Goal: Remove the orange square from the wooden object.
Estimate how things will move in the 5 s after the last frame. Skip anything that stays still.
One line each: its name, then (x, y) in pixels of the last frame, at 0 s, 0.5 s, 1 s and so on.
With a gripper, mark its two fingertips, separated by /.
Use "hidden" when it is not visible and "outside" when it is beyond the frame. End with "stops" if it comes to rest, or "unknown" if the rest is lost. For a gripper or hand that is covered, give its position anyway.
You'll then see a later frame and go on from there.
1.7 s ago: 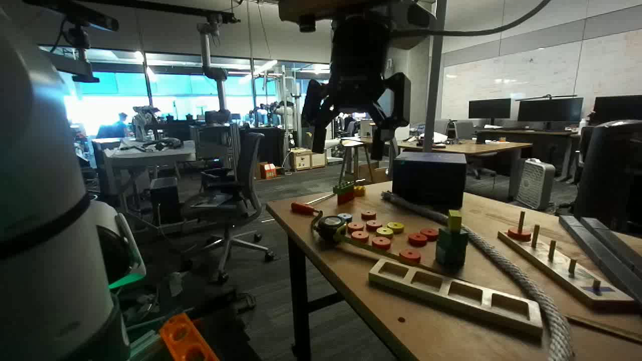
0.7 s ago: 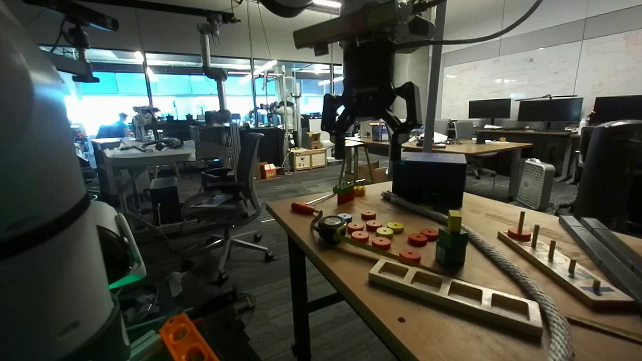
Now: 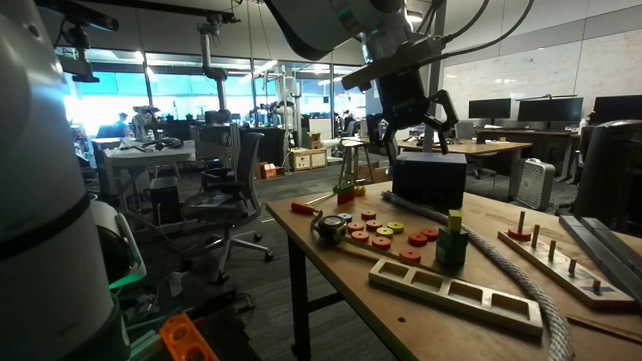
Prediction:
gripper: (443, 154)/(395, 165) (473, 154)/(426, 171) (505, 167)/(464, 193) (523, 192)/(483, 213) (523, 201)/(487, 220) (532, 193)/(496, 213) (544, 201)/(500, 215) (545, 212)/(498, 221) (552, 224)/(504, 230) (556, 230)/(507, 232) (539, 233)/(512, 233)

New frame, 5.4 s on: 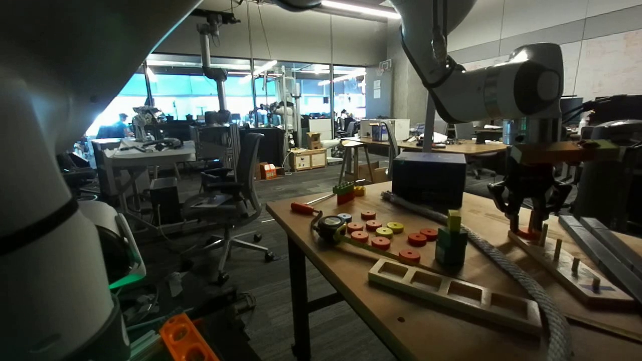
orange ring piece: (529, 234) (522, 231) (511, 217) (500, 198) (482, 192) (461, 202) hidden hidden hidden hidden hidden
wooden peg board: (570, 269) (562, 264) (549, 256) (540, 251) stops
gripper: (536, 233)/(516, 233) (531, 229)/(511, 229) (520, 218)/(501, 218) (510, 195)/(491, 196) (489, 191)/(472, 193) (467, 202)/(451, 202) (451, 215)/(436, 214) (451, 217)/(446, 216) (453, 216)/(438, 215) (446, 196)/(414, 197) (427, 153)/(394, 160)

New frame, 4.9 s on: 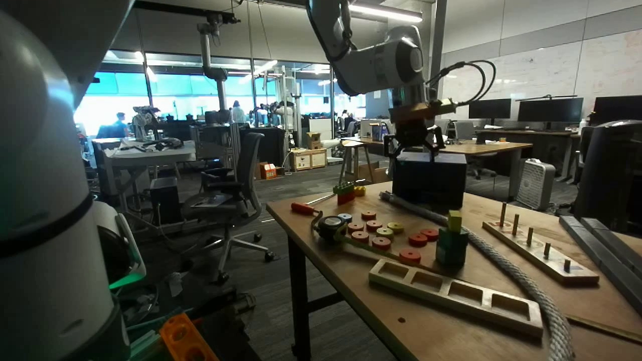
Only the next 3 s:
gripper: (431, 165)/(399, 170) (415, 126)/(381, 138) (386, 103)/(356, 121) (358, 84)/(332, 106) (346, 63)/(316, 72) (334, 55)/(310, 73) (316, 65)/(296, 84)

